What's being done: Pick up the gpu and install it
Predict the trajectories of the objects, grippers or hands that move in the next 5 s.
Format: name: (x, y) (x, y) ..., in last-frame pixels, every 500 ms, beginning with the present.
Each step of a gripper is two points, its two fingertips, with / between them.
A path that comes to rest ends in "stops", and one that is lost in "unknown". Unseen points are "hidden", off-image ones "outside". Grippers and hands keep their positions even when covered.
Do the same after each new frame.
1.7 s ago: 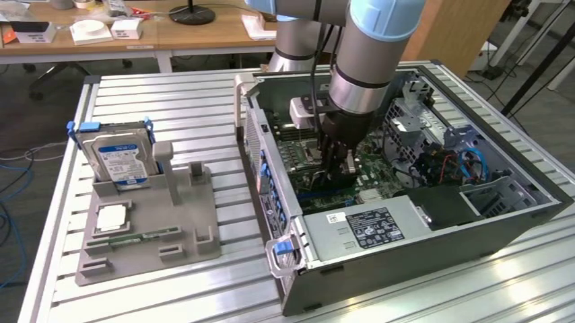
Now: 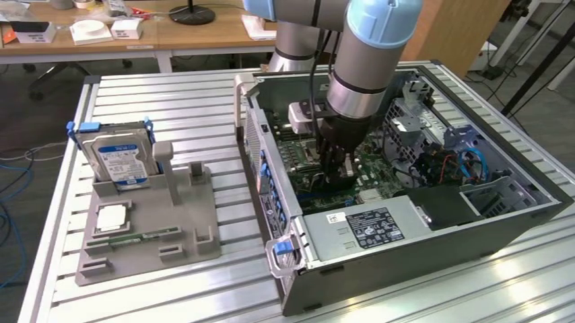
gripper: (322, 180)/(325, 187) (322, 179)/(325, 188) (321, 175)/(327, 190) (322, 171)/(328, 187) (324, 164)/(330, 179) (325, 160)/(332, 175) (326, 163)/(330, 173) (327, 165)/(329, 171) stops

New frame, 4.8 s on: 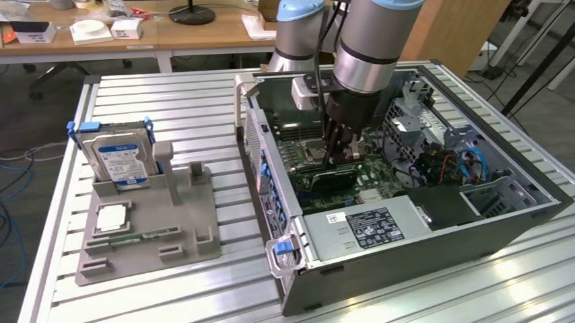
gripper: (328, 168)/(328, 168) (328, 168)/(328, 168) (328, 169)/(328, 169) (327, 172)/(327, 172) (326, 175)/(326, 175) (326, 175)/(326, 175) (326, 176)/(326, 176) (327, 170)/(327, 170) (328, 163)/(328, 163) (323, 161)/(323, 161) (316, 162)/(316, 162)

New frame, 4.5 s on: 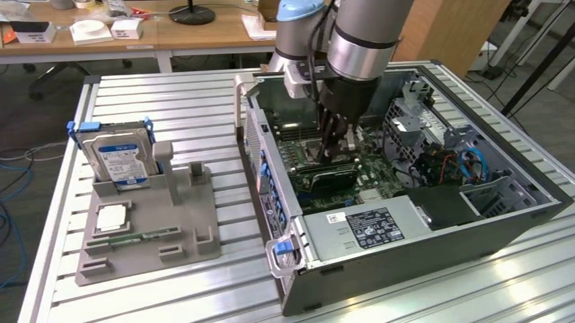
gripper: (323, 161)/(323, 161) (316, 162)/(316, 162) (308, 163)/(308, 164) (300, 165)/(300, 165) (295, 165)/(295, 166) (291, 166)/(291, 166) (291, 168)/(291, 168) (289, 169)/(289, 170) stops

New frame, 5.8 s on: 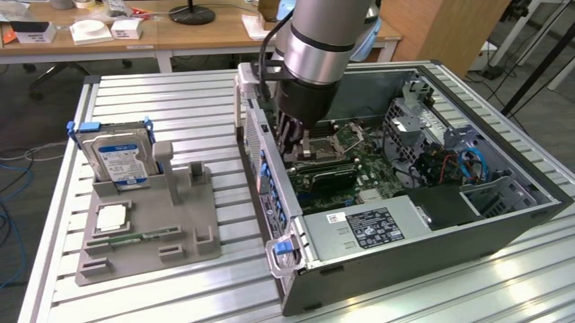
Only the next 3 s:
gripper: (283, 167)/(283, 167) (283, 168)/(283, 169) (284, 169)/(284, 169) (285, 169)/(286, 169) (290, 167)/(290, 168) (296, 166)/(296, 167) (302, 166)/(302, 166)

